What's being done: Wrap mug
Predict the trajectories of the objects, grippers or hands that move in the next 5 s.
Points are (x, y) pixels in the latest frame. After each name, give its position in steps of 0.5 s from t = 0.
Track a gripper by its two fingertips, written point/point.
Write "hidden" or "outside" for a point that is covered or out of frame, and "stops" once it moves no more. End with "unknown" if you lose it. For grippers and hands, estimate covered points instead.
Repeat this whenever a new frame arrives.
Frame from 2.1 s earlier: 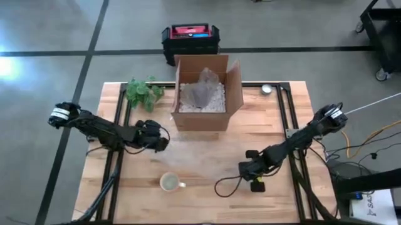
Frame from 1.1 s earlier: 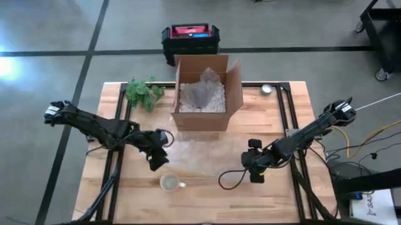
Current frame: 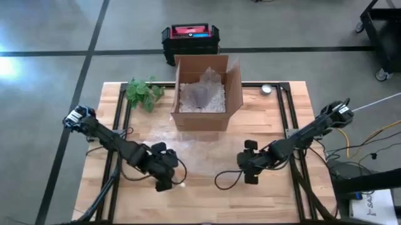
cream ceramic mug: (171, 182) (171, 182) (183, 170) (194, 153) (195, 153) (196, 153) (198, 154) (201, 152) (206, 148) (214, 143) (228, 133)
left gripper: (167, 170)/(162, 181) (168, 174)/(165, 179) (178, 163)/(177, 166) (189, 146)/(188, 149) (187, 147)/(186, 151) (181, 153)/(180, 157) (176, 159)/(174, 163) (174, 161)/(172, 165) (175, 161)/(173, 164) stops
right gripper: (246, 159)/(247, 166) (244, 159)/(244, 166) (233, 162)/(234, 169) (225, 161)/(226, 169) (224, 156)/(225, 162) (218, 153)/(218, 160) (211, 150)/(212, 158) (211, 147)/(212, 154) (215, 145)/(216, 150) (221, 141)/(221, 145) (236, 135)/(236, 138)

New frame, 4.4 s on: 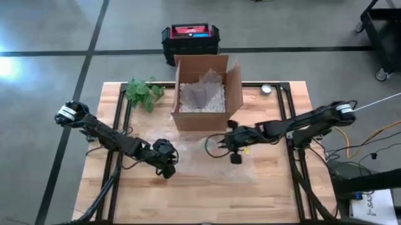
cream ceramic mug: (211, 145) (225, 135) (240, 125) (246, 121) stops
clear bubble wrap sheet: (200, 156) (200, 156) (200, 156) (200, 156) (200, 156) (200, 156) (202, 156) (204, 156) (207, 157) (209, 157) (211, 158)
left gripper: (175, 161)/(174, 164) (176, 160)/(175, 163) (178, 160)/(176, 163) (167, 156)/(166, 162) (150, 150)/(148, 160) (143, 141)/(137, 154) (149, 146)/(147, 150) (155, 149)/(154, 151) (155, 149)/(154, 151) (155, 152)/(154, 154) (160, 153)/(159, 155)
right gripper: (218, 142)/(219, 146) (233, 136)/(233, 139) (247, 129)/(247, 133) (249, 133)/(248, 139) (242, 144)/(241, 155) (231, 156)/(230, 167) (227, 159)/(227, 170) stops

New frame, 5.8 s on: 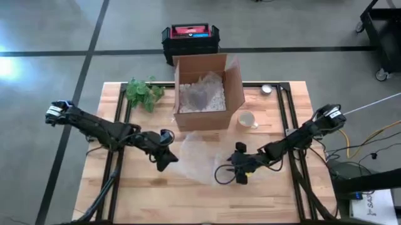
left gripper: (178, 159)/(177, 161) (177, 159)/(177, 161) (177, 159)/(177, 161) (177, 161)/(176, 163) (178, 160)/(177, 162) (177, 160)/(177, 162) (178, 159)/(177, 161) (176, 159)/(175, 162) (177, 157)/(177, 159) (176, 152)/(175, 154) (174, 145)/(172, 148)
right gripper: (227, 159)/(227, 170) (227, 159)/(227, 170) (227, 159)/(227, 170) (223, 164)/(224, 174) (219, 165)/(220, 175) (220, 168)/(221, 171) (218, 159)/(219, 161) (218, 157)/(219, 161) (221, 148)/(221, 157) (231, 145)/(231, 154) (242, 144)/(240, 153)

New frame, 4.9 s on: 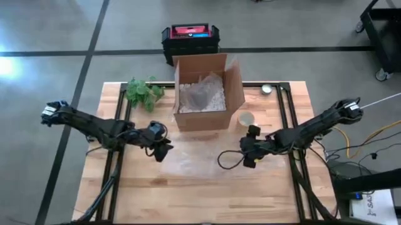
clear bubble wrap sheet: (222, 154) (222, 154) (222, 154) (222, 154) (222, 154) (222, 154) (222, 155) (223, 156) (225, 160) (226, 167) (225, 171)
left gripper: (174, 146)/(173, 148) (175, 137)/(172, 146) (178, 139)/(176, 146) (184, 146)/(182, 149) (177, 138)/(174, 147) (174, 134)/(172, 142) (176, 137)/(175, 141) (180, 148)/(179, 150) (180, 171)/(179, 173) (175, 190)/(174, 192) (174, 190)/(173, 192)
right gripper: (242, 144)/(241, 153) (241, 144)/(240, 153) (239, 144)/(238, 153) (236, 143)/(237, 153) (236, 142)/(237, 153) (236, 143)/(237, 153) (236, 143)/(236, 154) (236, 141)/(237, 152) (234, 136)/(234, 148) (227, 136)/(229, 148) (228, 138)/(234, 147)

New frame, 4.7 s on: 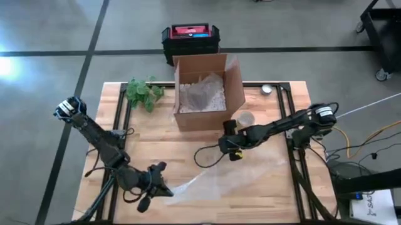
clear bubble wrap sheet: (225, 170) (224, 172) (224, 172) (223, 170) (217, 162) (213, 162) (211, 169) (210, 175) (211, 177) (214, 177) (217, 177)
left gripper: (174, 194)/(172, 196) (174, 189)/(173, 191) (174, 189)/(173, 191) (172, 186)/(171, 188) (166, 164)/(165, 166) (162, 161)/(161, 163) (160, 177)/(160, 179) (159, 192)/(158, 195) (158, 194)/(154, 200) (162, 182)/(158, 190) (168, 165)/(169, 172)
right gripper: (226, 138)/(229, 149) (230, 137)/(237, 146) (233, 138)/(236, 143) (236, 137)/(238, 139) (244, 136)/(245, 139) (251, 148)/(251, 151) (254, 168)/(254, 171) (257, 188)/(258, 191) (258, 188)/(260, 194) (254, 161)/(257, 172) (250, 127)/(250, 137)

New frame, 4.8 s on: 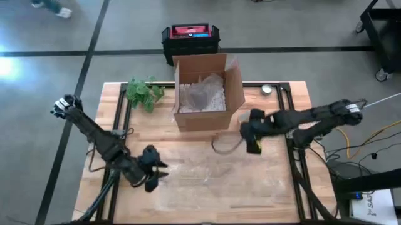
cream ceramic mug: (246, 121) (248, 122) (249, 123) (226, 164) (216, 168) stops
clear bubble wrap sheet: (217, 177) (217, 177) (217, 177) (217, 177) (217, 177) (217, 177) (216, 177) (216, 177) (214, 177) (205, 177) (199, 177)
left gripper: (168, 166)/(169, 174) (169, 163)/(169, 169) (170, 161)/(170, 163) (171, 161)/(171, 163) (172, 161)/(172, 163) (172, 161)/(172, 164) (173, 161)/(173, 164) (174, 161)/(174, 164) (176, 160)/(176, 163) (187, 158)/(187, 161) (204, 159)/(203, 162)
right gripper: (249, 128)/(249, 139) (251, 126)/(252, 134) (254, 125)/(254, 128) (231, 163)/(233, 166) (224, 164)/(227, 169) (234, 157)/(240, 169) (247, 160)/(250, 168) (259, 162)/(261, 167) (263, 164)/(264, 166) (233, 162)/(233, 164) (212, 165)/(213, 167)

